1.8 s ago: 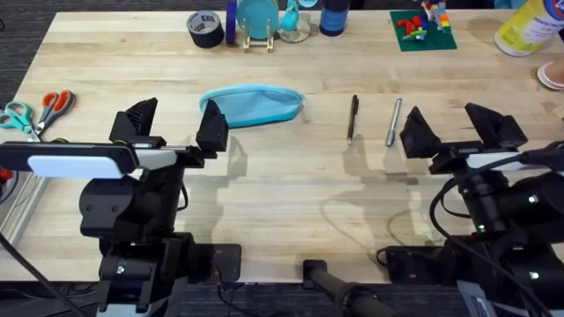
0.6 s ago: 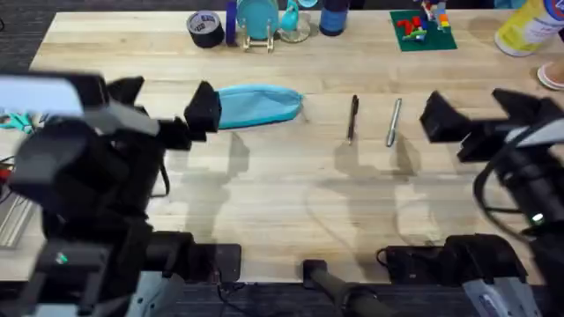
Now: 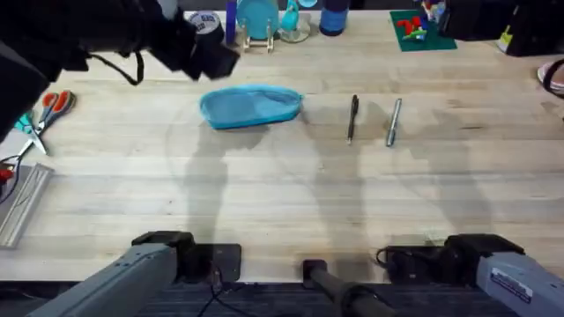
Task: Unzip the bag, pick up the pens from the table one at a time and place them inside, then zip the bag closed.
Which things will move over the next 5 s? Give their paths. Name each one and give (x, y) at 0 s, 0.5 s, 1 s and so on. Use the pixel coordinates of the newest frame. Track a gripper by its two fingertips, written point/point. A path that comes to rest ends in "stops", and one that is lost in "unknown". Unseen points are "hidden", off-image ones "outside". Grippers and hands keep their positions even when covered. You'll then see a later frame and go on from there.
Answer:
robot's left gripper: (186, 13)/(229, 48) (208, 29)/(240, 72) (176, 28)/(215, 63) (163, 51)/(198, 83) (178, 75)/(204, 98) (189, 78)/(212, 99) (207, 83)/(226, 102) (216, 89)/(227, 101) (222, 95)/(222, 95) stops
robot's right gripper: (447, 18)/(506, 16) (444, 28)/(502, 26) (443, 28)/(501, 26) (443, 28)/(501, 26) (443, 28)/(501, 26) (442, 32)/(500, 30) (442, 32)/(500, 30) (442, 32)/(500, 30) (442, 32)/(500, 30) (398, 63)/(438, 47) (396, 52)/(436, 25)

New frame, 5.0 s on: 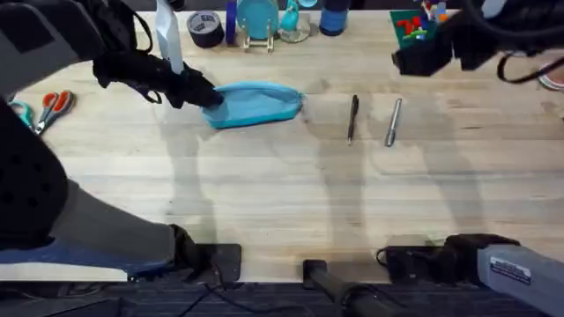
robot's right gripper: (396, 52)/(436, 25) (366, 70)/(384, 25) (349, 85)/(356, 46) (348, 86)/(354, 47) (349, 87)/(355, 49) (331, 106)/(335, 71) (304, 115)/(304, 81) (300, 112)/(300, 84) (299, 99)/(299, 99) (298, 97)/(298, 97) (300, 76)/(300, 76)

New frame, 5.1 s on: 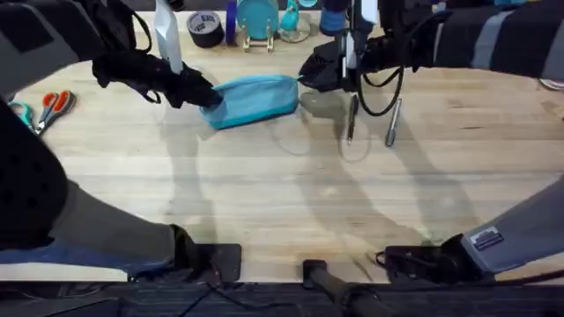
robot's right gripper: (300, 75)/(300, 75) (296, 72)/(296, 72) (275, 76)/(275, 76) (254, 79)/(254, 79) (244, 66)/(244, 66) (240, 85)/(233, 28) (238, 84)/(233, 28) (247, 56)/(263, 21) (280, 36)/(316, 22) (296, 62)/(332, 72) (293, 61)/(328, 78)

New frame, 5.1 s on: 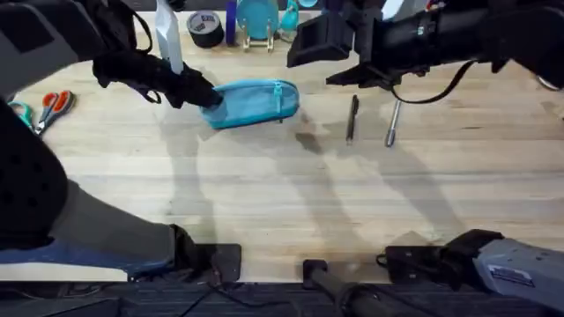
robot's right gripper: (293, 60)/(328, 78) (285, 79)/(322, 91) (262, 91)/(298, 100) (258, 89)/(294, 97) (258, 87)/(293, 95) (268, 89)/(285, 94) (277, 92)/(277, 92) (276, 91)/(277, 92) (270, 75)/(270, 75) (270, 74)/(270, 74) (254, 84)/(254, 84)

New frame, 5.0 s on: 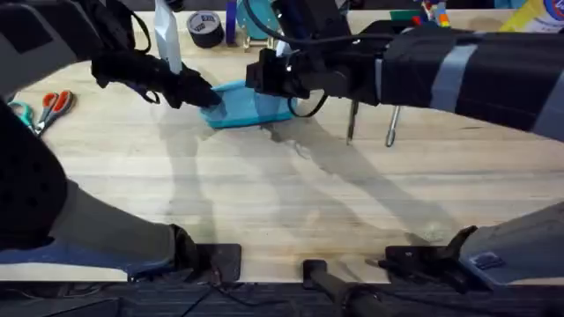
robot's left gripper: (221, 96)/(221, 96) (220, 96)/(220, 96) (220, 96)/(220, 96) (220, 96)/(220, 96) (217, 97)/(217, 97) (214, 96)/(214, 96) (216, 96)/(216, 96) (212, 89)/(224, 102) (215, 85)/(233, 105) (207, 65)/(223, 87) (184, 44)/(203, 69)
robot's right gripper: (254, 84)/(254, 84) (246, 84)/(246, 84) (239, 86)/(239, 86) (221, 88)/(221, 88) (211, 88)/(211, 88) (195, 83)/(234, 90) (198, 81)/(242, 84) (245, 34)/(290, 43) (247, 39)/(292, 47) (254, 45)/(299, 50) (256, 52)/(299, 42)

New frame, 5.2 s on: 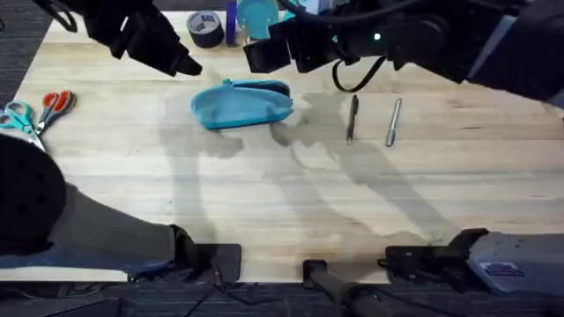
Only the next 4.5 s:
robot's left gripper: (180, 38)/(200, 65) (156, 27)/(187, 63) (137, 28)/(179, 62) stops
robot's right gripper: (257, 55)/(299, 40) (254, 64)/(292, 42) (260, 70)/(294, 43) (272, 35)/(272, 35) (278, 58)/(278, 58) (266, 32)/(266, 32) (260, 74)/(260, 74) (257, 80)/(257, 80) (258, 88)/(258, 88) (254, 87)/(254, 87)

